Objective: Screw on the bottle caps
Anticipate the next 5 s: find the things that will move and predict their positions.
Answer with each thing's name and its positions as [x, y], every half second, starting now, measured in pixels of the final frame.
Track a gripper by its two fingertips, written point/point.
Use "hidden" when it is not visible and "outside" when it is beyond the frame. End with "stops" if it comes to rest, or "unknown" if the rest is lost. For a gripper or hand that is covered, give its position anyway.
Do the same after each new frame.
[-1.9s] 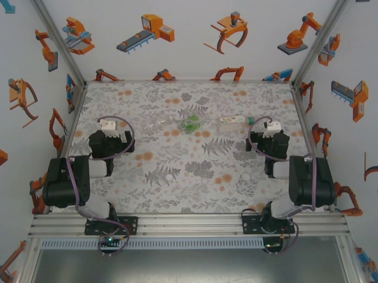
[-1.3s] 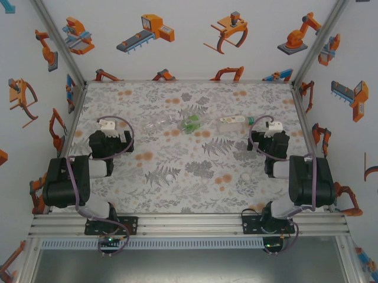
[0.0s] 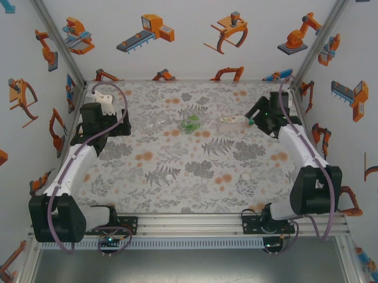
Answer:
clear bottle with white and green label: [235, 123] [235, 123] [236, 123] [237, 125] [239, 131] [240, 127] [232, 111] [217, 105] [207, 102] [201, 101] [195, 100]
robot's left gripper: [108, 116]/[129, 116] [112, 123]/[133, 125] [114, 123]/[134, 125] [114, 123]/[134, 125] [116, 118]/[136, 118] [138, 113]/[157, 115] [167, 95]/[184, 101] [194, 103]/[200, 120] [201, 96]/[203, 116] [203, 96]/[205, 113] [204, 99]/[206, 112]
robot's right gripper: [254, 109]/[264, 118] [247, 112]/[255, 125] [244, 114]/[250, 127] [245, 120]/[249, 130] [249, 127]/[254, 137] [247, 110]/[256, 119] [228, 94]/[236, 96] [216, 94]/[218, 86] [207, 94]/[206, 80] [200, 95]/[198, 82] [197, 95]/[196, 82]

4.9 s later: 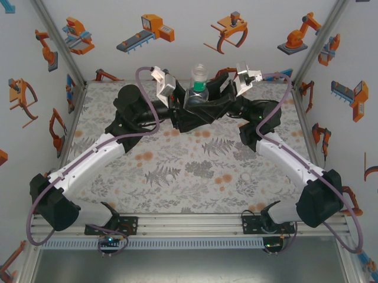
clear bottle with white and green label: [196, 100] [186, 99] [175, 100] [163, 105] stops
white bottle cap: [245, 176] [245, 176] [245, 176] [245, 176] [245, 176] [245, 176] [245, 177] [238, 172] [223, 160] [215, 157] [215, 156]
robot's left gripper: [204, 99]/[206, 112] [202, 100]/[203, 112] [177, 99]/[184, 108] [161, 105]/[171, 112] [162, 108]/[171, 115] stops
robot's right gripper: [197, 95]/[196, 82] [197, 95]/[198, 80] [205, 96]/[214, 85] [206, 126]/[216, 125] [233, 159]/[244, 162] [242, 166]/[255, 171] [242, 167]/[252, 170] [243, 164]/[251, 167] [215, 148]/[223, 149] [210, 147]/[221, 147] [210, 146]/[220, 146]

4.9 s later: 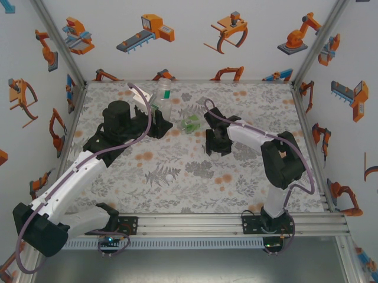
robot's right gripper: [210, 146]/[221, 146] [210, 146]/[219, 146] [210, 145]/[219, 146] [210, 145]/[219, 146] [210, 148]/[219, 148] [208, 147]/[212, 148] [211, 146]/[217, 149] [210, 146]/[219, 148] [207, 149]/[217, 149] stops

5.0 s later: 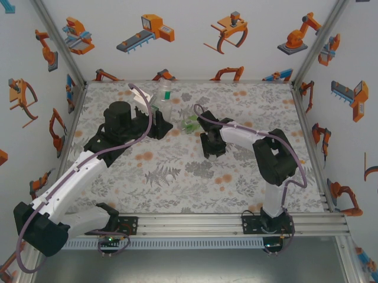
clear bottle with white and green label: [164, 108] [165, 115] [170, 132] [170, 141] [170, 146] [171, 148] [171, 150] [170, 151] [171, 153] [170, 151] [170, 147]
white bottle cap: [213, 158] [211, 155] [210, 138] [208, 133] [203, 137] [200, 142] [198, 145] [198, 146] [197, 148] [195, 146] [194, 141]
robot's left gripper: [162, 110]/[172, 116] [164, 115]/[173, 122] [173, 129]/[179, 139] [171, 137]/[175, 150] [173, 144]/[175, 157] [174, 148]/[175, 161] [174, 149]/[175, 162] [174, 151]/[175, 164] [175, 153]/[175, 166] [174, 151]/[175, 164] [173, 144]/[176, 156]
robot's right gripper: [206, 149]/[215, 148] [205, 145]/[213, 144] [207, 124]/[214, 124] [207, 125]/[210, 120] [200, 133]/[201, 124] [196, 141]/[196, 132] [194, 143]/[194, 134] [193, 145]/[193, 136] [193, 147]/[192, 138] [190, 140]/[192, 134] [193, 126]/[198, 130]

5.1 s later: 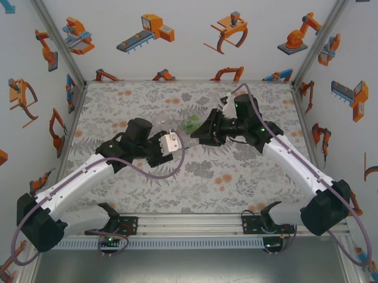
white bottle cap: [194, 140] [196, 137] [199, 135] [200, 135] [200, 135] [200, 135] [200, 136] [200, 136] [199, 136] [198, 135] [198, 133]
robot's left gripper: [173, 143]/[175, 155] [173, 143]/[176, 155] [178, 138]/[181, 151] [179, 139]/[182, 151] [180, 140]/[182, 153] [180, 141]/[183, 154] [180, 141]/[182, 154] [180, 142]/[182, 154] [179, 141]/[182, 154] [178, 140]/[181, 152] [178, 138]/[181, 150]
robot's right gripper: [195, 127]/[199, 132] [197, 127]/[201, 134] [196, 121]/[204, 130] [199, 116]/[208, 120] [202, 131]/[206, 120] [198, 135]/[199, 121] [196, 136]/[196, 123] [195, 135]/[196, 123] [196, 135]/[196, 125] [195, 127]/[198, 122] [201, 124]/[204, 131]

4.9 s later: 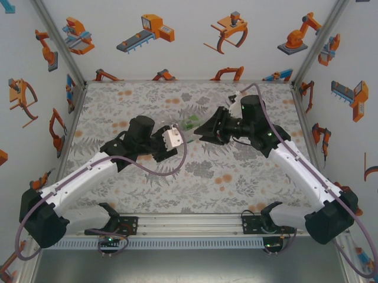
robot's right gripper: [200, 123]/[204, 128] [201, 121]/[205, 129] [202, 120]/[210, 118] [200, 127]/[203, 117] [199, 130]/[201, 120] [198, 128]/[199, 120] [196, 129]/[198, 121] [196, 127]/[198, 121] [201, 118]/[205, 122] [204, 119]/[208, 126] [202, 112]/[211, 118]

